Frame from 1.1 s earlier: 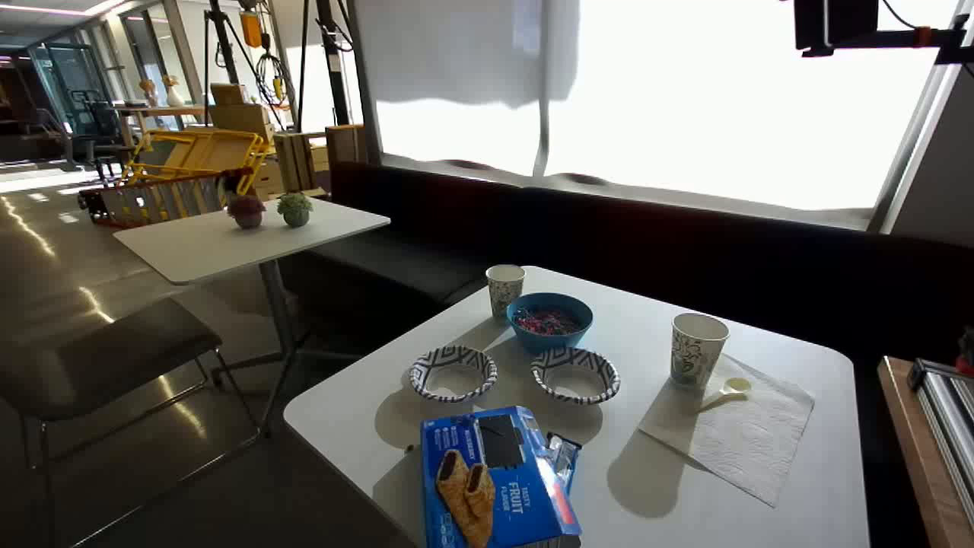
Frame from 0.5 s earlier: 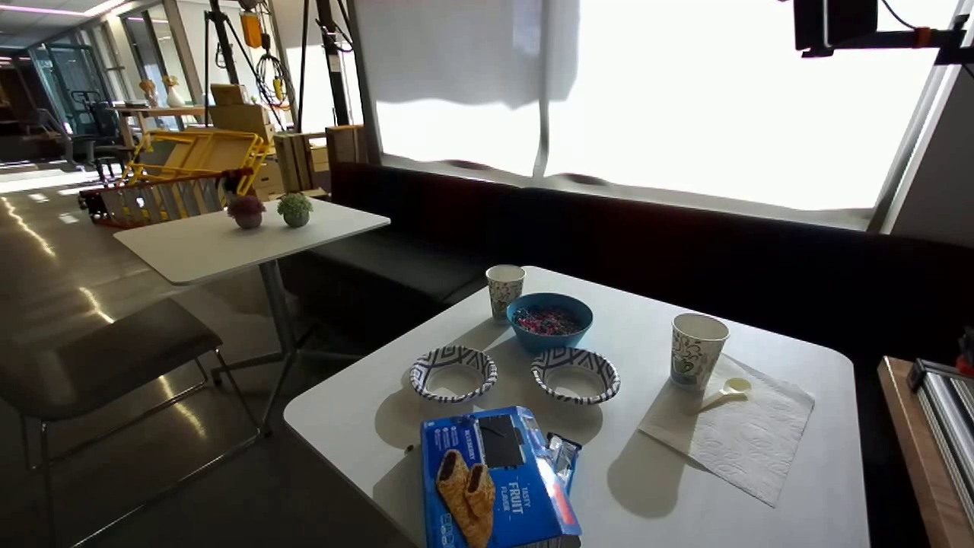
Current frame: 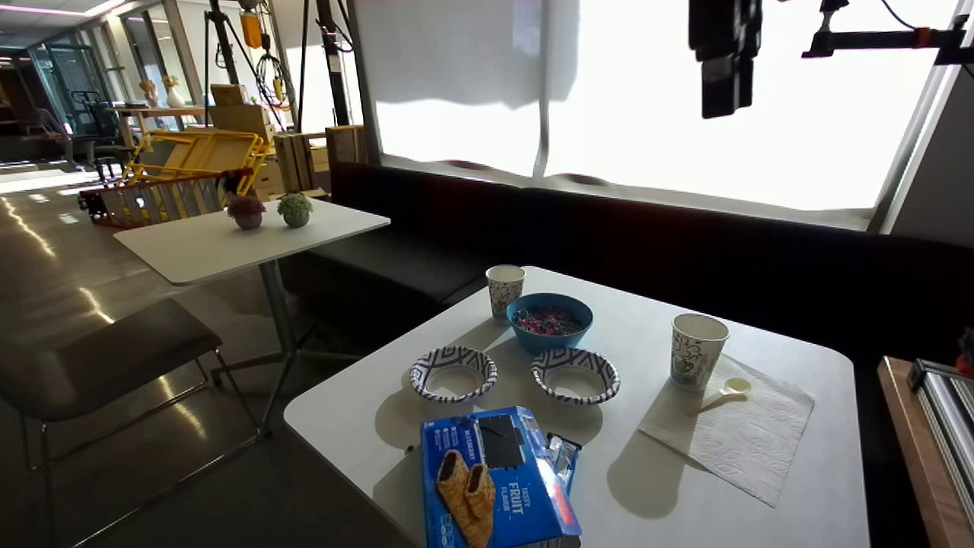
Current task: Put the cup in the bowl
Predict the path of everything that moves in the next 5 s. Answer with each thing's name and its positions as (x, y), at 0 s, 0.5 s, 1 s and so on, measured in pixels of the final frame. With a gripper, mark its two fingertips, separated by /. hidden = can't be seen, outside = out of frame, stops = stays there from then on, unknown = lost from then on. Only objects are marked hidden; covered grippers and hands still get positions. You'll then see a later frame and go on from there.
patterned paper cup: (697, 350) (697, 350) (697, 350) (697, 350) (697, 350) (697, 350) (696, 350) (689, 344) (675, 323) (644, 287) (630, 284)
gripper: (734, 110)/(715, 119) (696, 198)/(653, 205) (712, 253)/(666, 263) (717, 268)/(671, 280) (718, 285)/(670, 299) (718, 314)/(668, 328) (690, 342)/(660, 348) (678, 348)/(659, 352) (657, 314)/(656, 314) (624, 281)/(622, 281) (617, 279)/(616, 280)

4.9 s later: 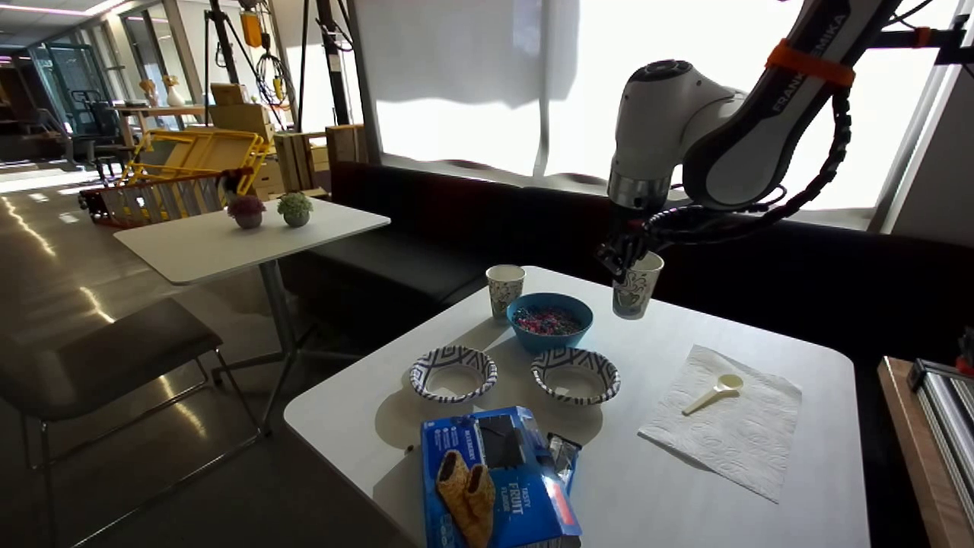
patterned paper cup: (636, 285) (594, 279) (558, 283) (545, 285) (547, 291) (550, 297) (551, 297) (550, 297) (546, 299) stops
gripper: (620, 281)/(619, 281) (580, 274)/(579, 275) (545, 281)/(544, 281) (534, 282)/(533, 283) (539, 292)/(538, 293) (540, 299)/(539, 300) (538, 297)/(537, 298) (540, 296)/(539, 297) (537, 302)/(536, 303) stops

